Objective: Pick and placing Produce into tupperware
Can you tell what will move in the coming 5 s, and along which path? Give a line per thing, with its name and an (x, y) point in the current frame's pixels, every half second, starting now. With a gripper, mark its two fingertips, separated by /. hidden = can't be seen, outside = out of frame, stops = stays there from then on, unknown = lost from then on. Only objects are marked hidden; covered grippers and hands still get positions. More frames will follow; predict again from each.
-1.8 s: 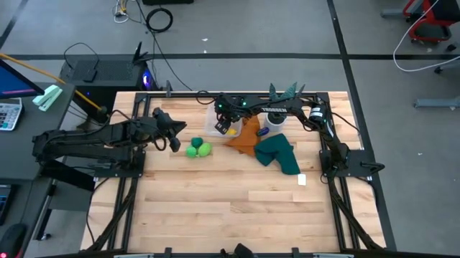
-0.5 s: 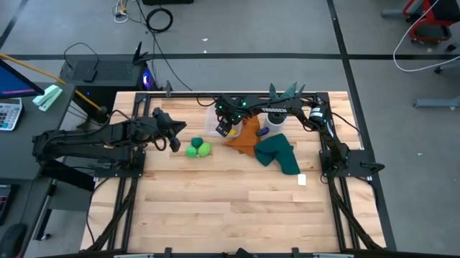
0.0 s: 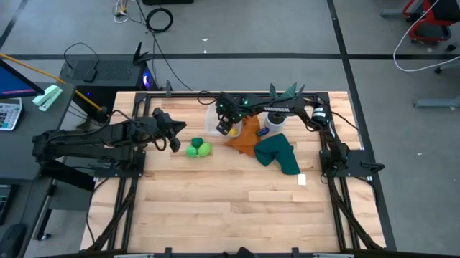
robot's right gripper: (223, 125)/(229, 117) (224, 121)/(230, 112) (242, 129)/(248, 118) (251, 148)/(255, 136) (254, 157)/(261, 146) (252, 151)/(263, 148) (244, 148)/(254, 149) (243, 140)/(253, 142) (245, 134)/(254, 138) (249, 130)/(258, 134) (250, 131)/(258, 136)

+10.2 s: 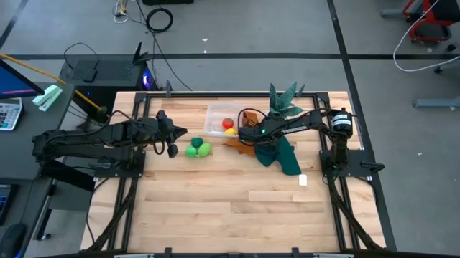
purple toy eggplant: hidden hidden hidden hidden hidden (248, 123) (239, 115) hidden hidden hidden hidden
robot's right gripper: (257, 131)/(262, 136) (257, 132)/(261, 135) (257, 132)/(259, 133) (254, 131)/(256, 133) (253, 132)/(254, 133) (242, 129)/(244, 131) (231, 109)/(233, 109) (219, 107)/(221, 108) (221, 112)/(223, 112) (228, 120)/(230, 120) (232, 120)/(234, 120)

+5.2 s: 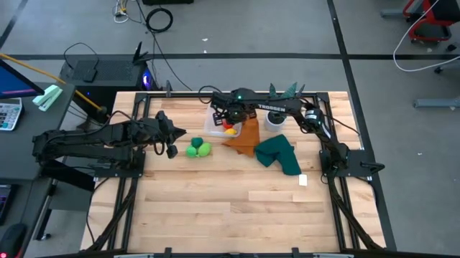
robot's left gripper: (186, 131)/(186, 132) (186, 131)/(187, 132) (186, 131)/(187, 132) (186, 131)/(187, 132) (185, 132)/(186, 133) (185, 135)/(186, 137) (186, 136)/(187, 138) (198, 143)/(198, 146) (196, 150)/(197, 153) (191, 151)/(192, 158) (187, 146)/(188, 160)
robot's right gripper: (232, 121)/(234, 120) (233, 124)/(235, 123) (229, 124)/(235, 123) (227, 123)/(232, 122) (218, 128)/(223, 125) (237, 137)/(240, 134) (261, 149)/(263, 146) (277, 168)/(278, 165) (268, 173)/(269, 166) (262, 162)/(264, 155) (262, 162)/(264, 155)

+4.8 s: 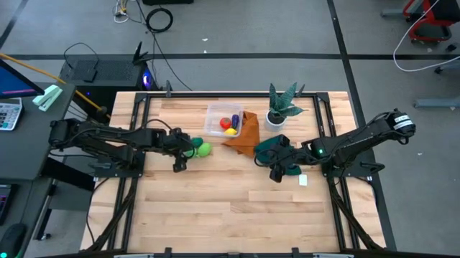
round green toy vegetable: (191, 152) (191, 152) (192, 151) (194, 151) (195, 151) (195, 151) (195, 151) (195, 151) (196, 149) (202, 141) (209, 130)
robot's left gripper: (189, 147)/(190, 158) (187, 146)/(187, 161) (189, 141)/(190, 158) (194, 145)/(193, 161) (194, 147)/(193, 162) (193, 149)/(193, 160) (194, 149)/(193, 160) (193, 149)/(193, 160) (193, 147)/(193, 157) (204, 137)/(204, 148) (212, 123)/(213, 134)
robot's right gripper: (262, 162)/(263, 154) (261, 162)/(263, 155) (261, 162)/(263, 155) (261, 162)/(263, 155) (261, 162)/(263, 155) (259, 163)/(261, 156) (253, 164)/(254, 157) stops

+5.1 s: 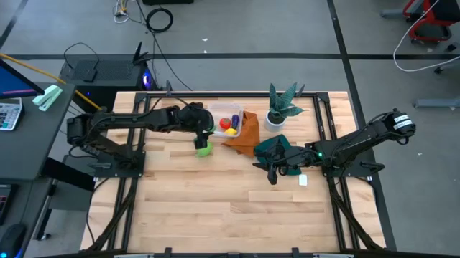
round green toy vegetable: (211, 128) (217, 120) (217, 110) (214, 113) (213, 118) (214, 120) (217, 118) (218, 117) (218, 118) stops
robot's left gripper: (213, 122)/(214, 133) (223, 121)/(223, 131) (220, 104)/(220, 114) (216, 108)/(215, 119) (213, 114)/(212, 124) (216, 120)/(213, 129) (217, 118)/(215, 128) (219, 115)/(217, 124) (219, 118)/(218, 127) stops
robot's right gripper: (253, 163)/(254, 156) (253, 163)/(254, 156) (253, 162)/(254, 155) (252, 151)/(255, 143) (252, 142)/(256, 135) stops

